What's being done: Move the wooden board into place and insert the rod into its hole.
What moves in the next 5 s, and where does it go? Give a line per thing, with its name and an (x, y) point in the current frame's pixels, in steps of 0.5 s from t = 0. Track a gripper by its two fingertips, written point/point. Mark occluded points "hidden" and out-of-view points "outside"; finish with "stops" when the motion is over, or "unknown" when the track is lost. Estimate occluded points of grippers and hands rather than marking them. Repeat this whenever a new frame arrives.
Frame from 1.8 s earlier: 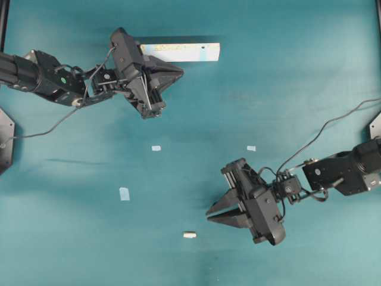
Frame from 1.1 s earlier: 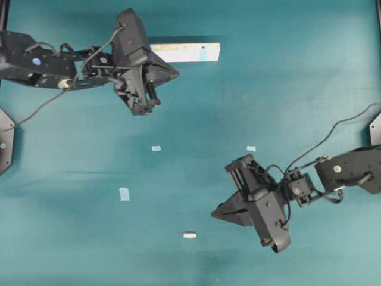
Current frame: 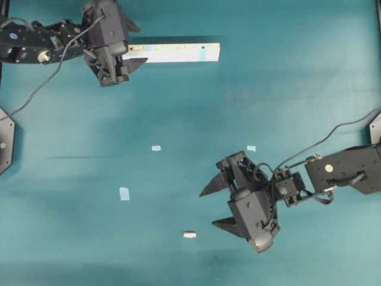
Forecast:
white wooden board with holes: (167, 53) (167, 53) (167, 53) (166, 54) (169, 54) (180, 63) (198, 113) (200, 133) (202, 136) (204, 139) (204, 140)
robot's left gripper: (136, 25)/(145, 63) (143, 25)/(150, 63) (150, 31)/(156, 67) (158, 43)/(162, 66) (153, 53)/(155, 64) (172, 63)/(175, 74) (189, 112)/(191, 122) (190, 130)/(191, 141) (193, 134)/(194, 145) stops

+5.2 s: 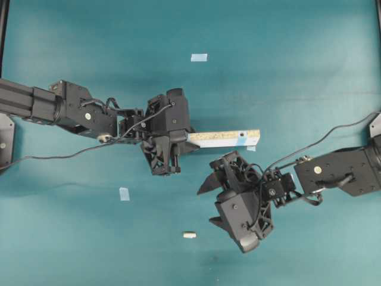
robot's left gripper: (194, 133)/(196, 150) (194, 129)/(196, 156) (177, 126)/(178, 153) (160, 125)/(161, 152) stops
robot's right gripper: (209, 230)/(195, 195) (210, 229)/(196, 194) (199, 225)/(188, 187) (176, 238)/(180, 200) (175, 246)/(179, 209) (175, 255)/(178, 218) (171, 255)/(174, 221) (172, 249)/(174, 226) (172, 247)/(174, 226) (176, 238)/(177, 233) (171, 233)/(171, 228)

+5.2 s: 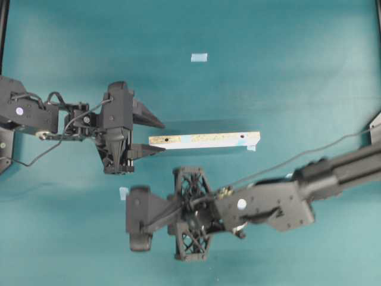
short wooden rod: hidden hidden (180, 171) (202, 142) (217, 133) (230, 126) (234, 127) (237, 129) (237, 132) (239, 133) (241, 132)
robot's left gripper: (160, 124)/(161, 151) (161, 124)/(161, 151) (160, 125)/(161, 152) (167, 127)/(168, 154) (183, 130)/(184, 156) (178, 130)/(179, 153) (178, 136)/(178, 147) stops
robot's right gripper: (162, 221)/(163, 215) (155, 189)/(156, 183) (176, 174)/(176, 168) (199, 139)/(199, 133) (218, 134)/(218, 129) (233, 128)/(233, 123) (242, 130)/(242, 125) (240, 130)/(240, 125) (241, 132)/(240, 127) (241, 133)/(241, 128) (246, 135)/(245, 130)

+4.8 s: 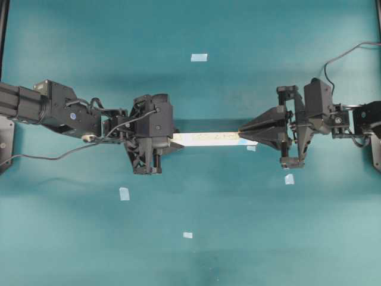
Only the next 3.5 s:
robot's left gripper: (178, 136)/(178, 147) (178, 136)/(178, 147) (178, 136)/(178, 147) (178, 136)/(178, 147) (178, 136)/(178, 147) (178, 136)/(178, 147) (177, 136)/(177, 148) (172, 128)/(173, 157)
robot's right gripper: (243, 134)/(242, 129) (248, 136)/(248, 131) (249, 139)/(249, 134) (258, 136)/(258, 136) (254, 133)/(254, 133) (251, 147)/(254, 112) (266, 142)/(269, 104) (285, 145)/(287, 109)

